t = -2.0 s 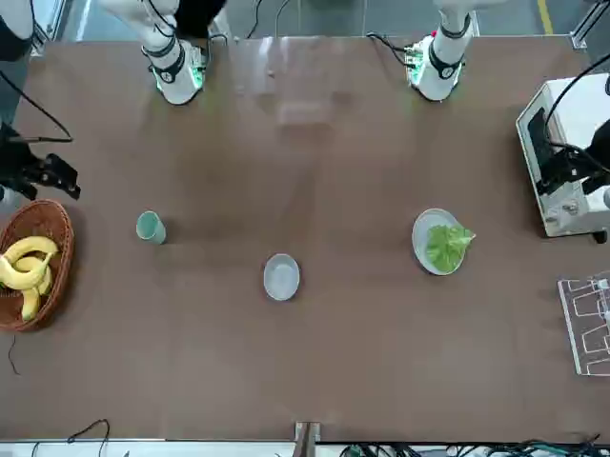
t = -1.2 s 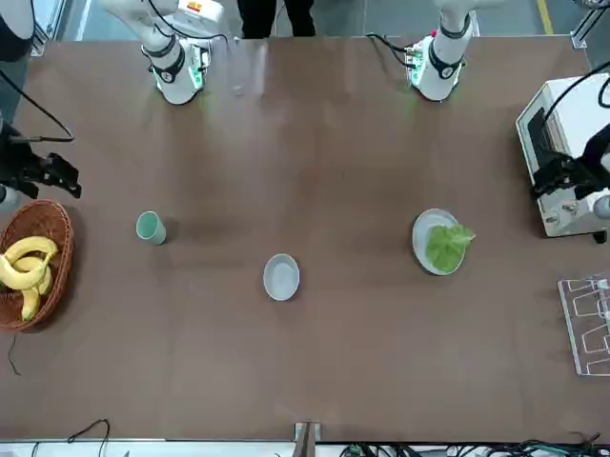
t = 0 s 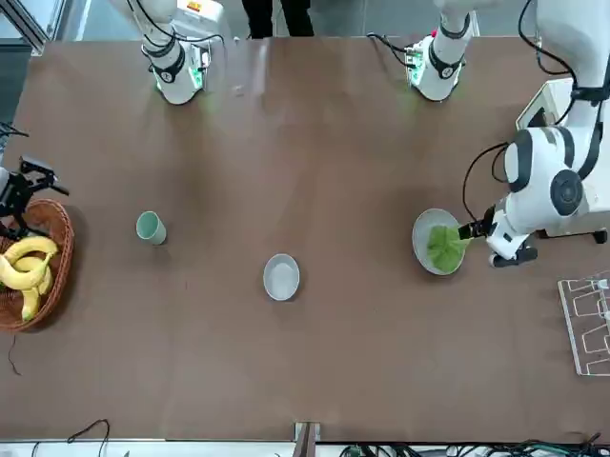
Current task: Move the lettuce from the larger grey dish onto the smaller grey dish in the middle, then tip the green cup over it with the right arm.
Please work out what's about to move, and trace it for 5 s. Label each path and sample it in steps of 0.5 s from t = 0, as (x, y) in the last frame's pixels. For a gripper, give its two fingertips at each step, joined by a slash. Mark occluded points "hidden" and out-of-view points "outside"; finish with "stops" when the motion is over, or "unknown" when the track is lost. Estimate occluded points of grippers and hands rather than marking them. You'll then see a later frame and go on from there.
green lettuce leaf: (448, 247) (448, 247) (447, 247) (450, 244) (453, 240) (455, 237) (410, 237) (342, 243) (316, 248) (290, 253) (283, 259)
left gripper: (69, 194)/(48, 236) (93, 206)/(79, 248) (112, 206)/(103, 244) (119, 213)/(110, 250) (127, 221)/(117, 256) (133, 228)/(123, 261) (138, 228)/(130, 262) (143, 224)/(136, 258) (149, 220)/(144, 253) (154, 216)/(151, 249) (158, 219)/(155, 246)
right gripper: (457, 232)/(460, 239) (450, 247)/(454, 253) (450, 254)/(455, 262) (453, 252)/(457, 259) (455, 249)/(460, 256) (457, 248)/(461, 254) (417, 248)/(421, 254) (345, 250)/(350, 257) (320, 254)/(325, 261) (295, 258)/(300, 264) (289, 263)/(294, 269)

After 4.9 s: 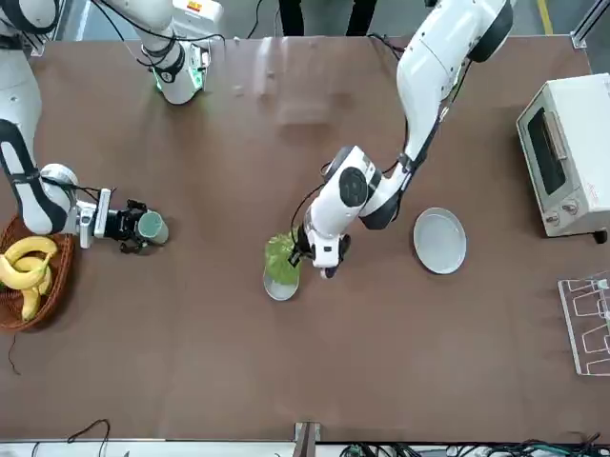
green lettuce leaf: (283, 256) (284, 270) (287, 280) stops
green cup: (153, 228) (161, 238) (168, 252) (177, 268) (196, 276) (221, 276) (237, 272) (240, 269) (237, 269) (246, 266) (256, 257)
left gripper: (156, 217)/(153, 245) (165, 227)/(162, 254) (174, 241)/(169, 268) (183, 256)/(176, 284) (202, 264)/(192, 292) (228, 263)/(214, 289) (245, 258)/(229, 284) (247, 255)/(231, 280) (245, 255)/(228, 279) (255, 251)/(238, 272) (264, 242)/(247, 262)
right gripper: (289, 261)/(294, 267) (291, 272)/(296, 277) (290, 280)/(295, 285) (287, 285)/(292, 291) (306, 284)/(313, 290) (376, 278)/(384, 285) (440, 250)/(449, 258) (469, 219)/(474, 227) (482, 197)/(485, 204) (491, 182)/(494, 189) (485, 176)/(487, 182)

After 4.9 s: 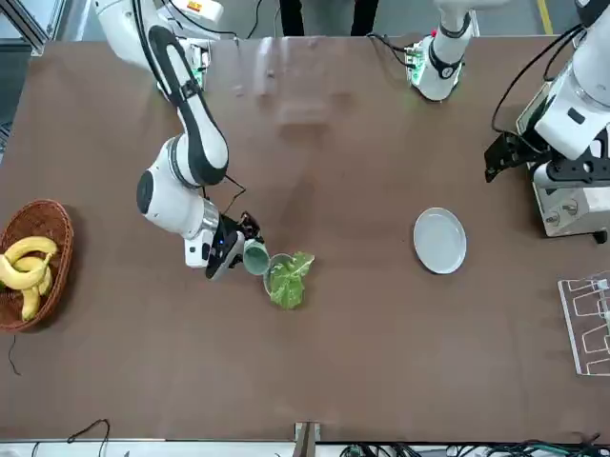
green cup: (255, 257) (257, 257) (260, 262) (261, 266) (261, 267) (265, 264) (266, 262) (267, 258) (267, 254) (269, 248) (270, 240)
left gripper: (263, 242)/(247, 262) (265, 243)/(248, 261) (269, 248)/(252, 265) (271, 251)/(253, 266) (272, 251)/(255, 267) (274, 248)/(258, 263) (275, 247)/(260, 260) (277, 244)/(261, 256) (278, 241)/(263, 251) (279, 238)/(265, 245) (281, 234)/(268, 238)

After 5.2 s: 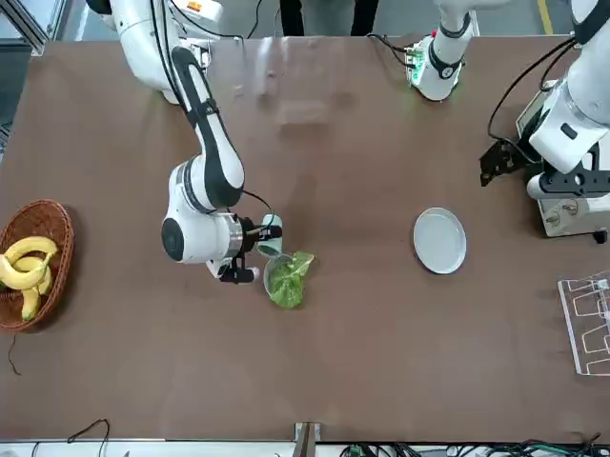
green cup: (271, 236) (271, 237) (273, 237) (274, 236) (255, 249) (208, 260) (164, 257) (146, 245) (143, 240) stops
left gripper: (282, 231)/(270, 235) (283, 235)/(271, 235) (284, 239)/(273, 233) (285, 242)/(274, 231) (266, 241)/(253, 248) (215, 247)/(206, 268) (166, 243)/(163, 274) (146, 231)/(148, 260) (143, 226)/(146, 255) (144, 226)/(148, 254) (143, 223)/(144, 258)
right gripper: (480, 180)/(482, 187) (481, 180)/(483, 187) (483, 180)/(485, 187) (484, 181)/(486, 188) (484, 181)/(486, 188) (484, 181)/(486, 188) (484, 181)/(486, 188) (486, 182)/(488, 188) (486, 182)/(488, 189) (487, 183)/(489, 189) (503, 181)/(506, 189)

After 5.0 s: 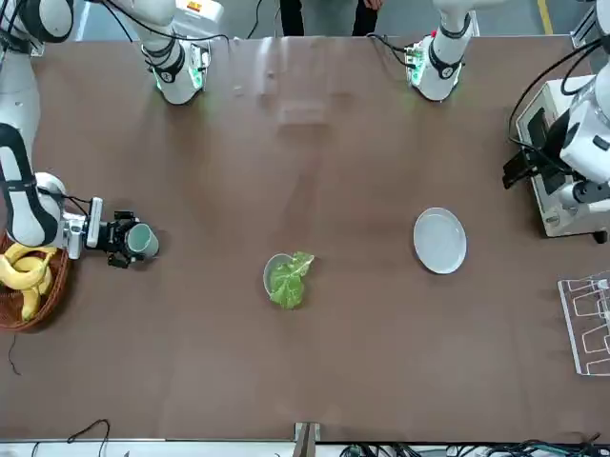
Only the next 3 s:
left gripper: (143, 223)/(144, 258) (136, 226)/(132, 260) (119, 241)/(110, 277) (112, 261)/(96, 299) (108, 282)/(79, 303) (76, 273)/(72, 273) (66, 261)/(62, 263)
right gripper: (503, 181)/(506, 189) (512, 177)/(515, 184) (523, 176)/(525, 183) stops

